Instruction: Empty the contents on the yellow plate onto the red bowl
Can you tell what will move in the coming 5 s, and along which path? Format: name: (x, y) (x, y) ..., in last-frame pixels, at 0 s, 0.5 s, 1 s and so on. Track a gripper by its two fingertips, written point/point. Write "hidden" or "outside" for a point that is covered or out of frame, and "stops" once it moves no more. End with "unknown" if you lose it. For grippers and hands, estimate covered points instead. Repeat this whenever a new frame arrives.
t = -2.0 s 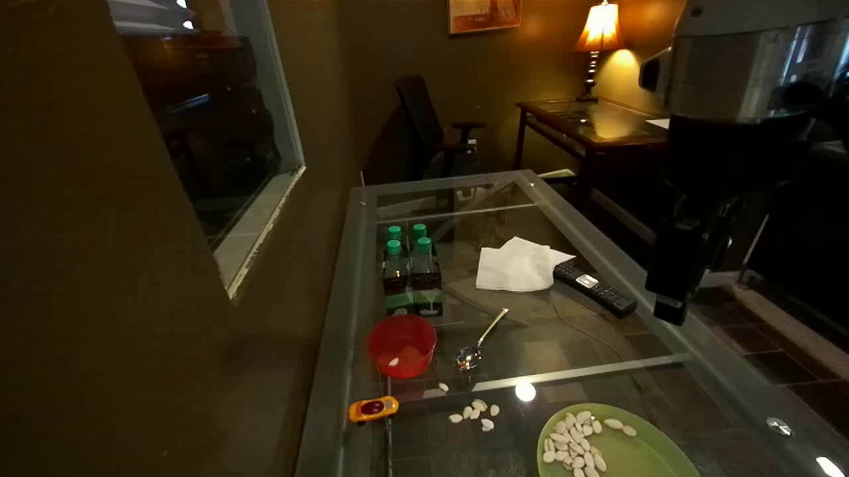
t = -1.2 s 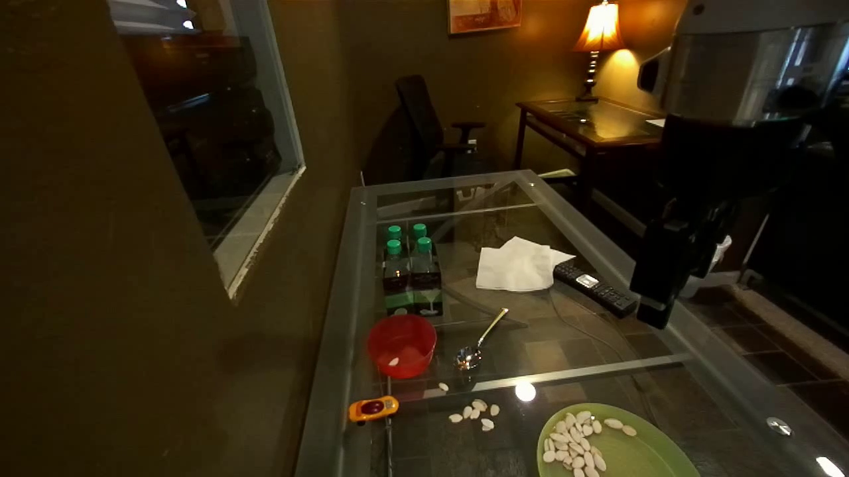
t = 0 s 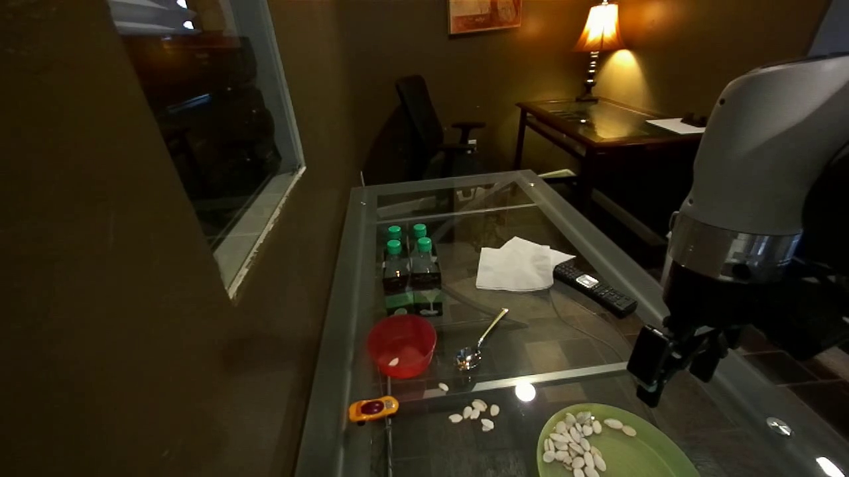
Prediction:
yellow-green plate: (624, 472) (624, 472) (624, 472) (624, 472) (624, 472) (629, 470) (631, 470) (626, 471) (622, 476) (628, 475) (628, 433)
pile of white seeds: (576, 445) (576, 445) (576, 445) (576, 445) (576, 445) (581, 444) (582, 444) (577, 445) (572, 456) (578, 457) (578, 414)
gripper: (697, 376)/(648, 399) (696, 375)/(647, 398) (709, 404)/(668, 433) (721, 432)/(685, 462) (721, 464)/outside (699, 465)/(687, 471) (694, 466)/(678, 471) (686, 465)/(672, 468) (678, 468)/(676, 468) (681, 464)/(679, 464) (677, 406)/(676, 407)

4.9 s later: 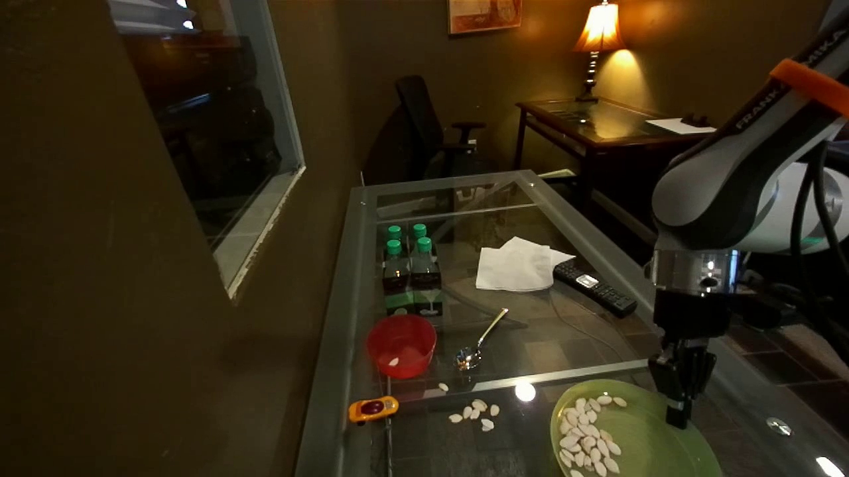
yellow-green plate: (638, 454) (601, 372) (571, 344) (541, 320) (513, 298) (486, 290) (460, 281) (453, 276) (449, 274) (444, 274) (435, 276)
pile of white seeds: (586, 436) (556, 355) (529, 329) (501, 308) (475, 288) (453, 283) (431, 277) (426, 295) (425, 300) (423, 302) (414, 305)
gripper: (681, 425)/(679, 426) (650, 347)/(648, 348) (612, 287)/(611, 287) (609, 284)/(608, 285) (556, 271)/(555, 271) (523, 263)/(521, 263) (510, 257)/(508, 257) (501, 253)/(499, 254) (498, 245)/(496, 246) (491, 251)/(490, 251) (483, 252)/(481, 253)

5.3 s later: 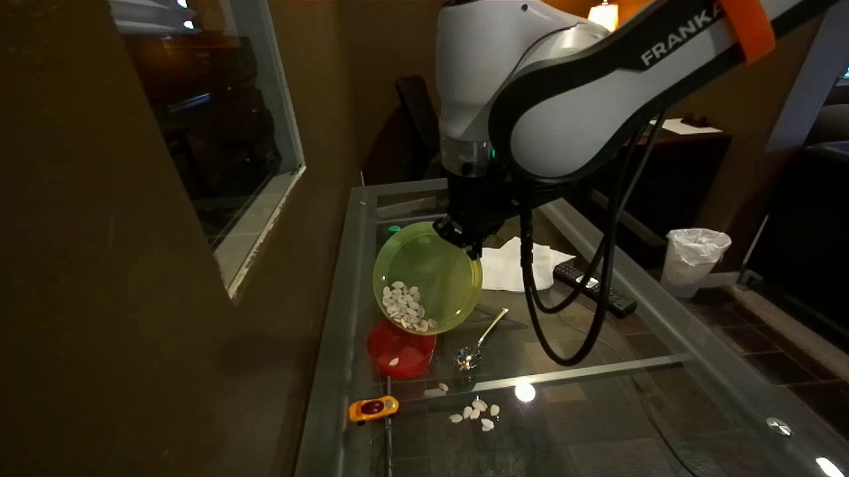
yellow-green plate: (427, 278) (420, 273) (417, 276) (415, 279) (413, 285) (414, 280) (414, 280) (414, 276) (414, 270) (412, 269) (428, 256)
pile of white seeds: (406, 307) (400, 302) (398, 308) (397, 315) (397, 321) (398, 317) (399, 321) (401, 338) (401, 347) stops
gripper: (475, 254)/(473, 255) (466, 251)/(464, 252) (462, 254)/(460, 255) (461, 255)/(460, 256) (458, 260)/(457, 261) (458, 255)/(456, 256) (457, 255)/(455, 257) (455, 251)/(453, 252) (457, 244)/(455, 246) (449, 249)/(447, 250) (469, 235)/(467, 236)

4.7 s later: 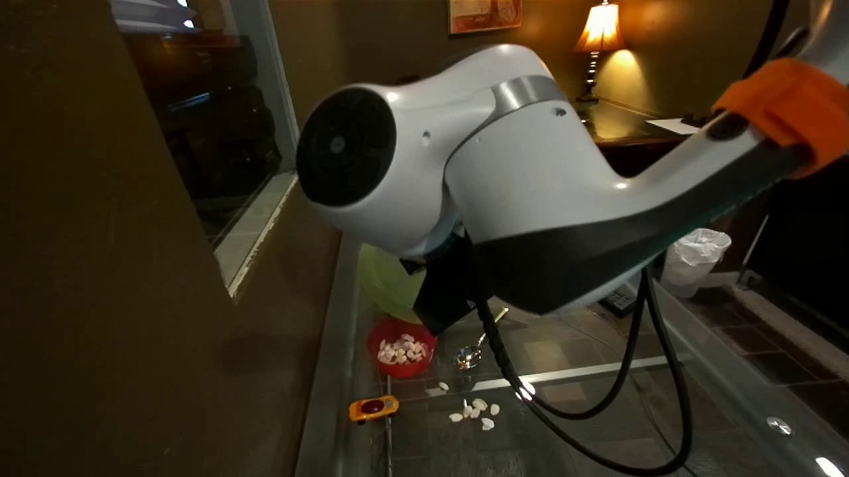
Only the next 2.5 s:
yellow-green plate: (411, 270) (445, 248) (486, 261) (527, 328) (564, 387) (570, 404)
gripper: (453, 248)/(451, 250) (488, 219)/(486, 220) (534, 229)/(532, 230) (563, 290)/(562, 291) (594, 346)/(593, 347) (583, 328)/(578, 339)

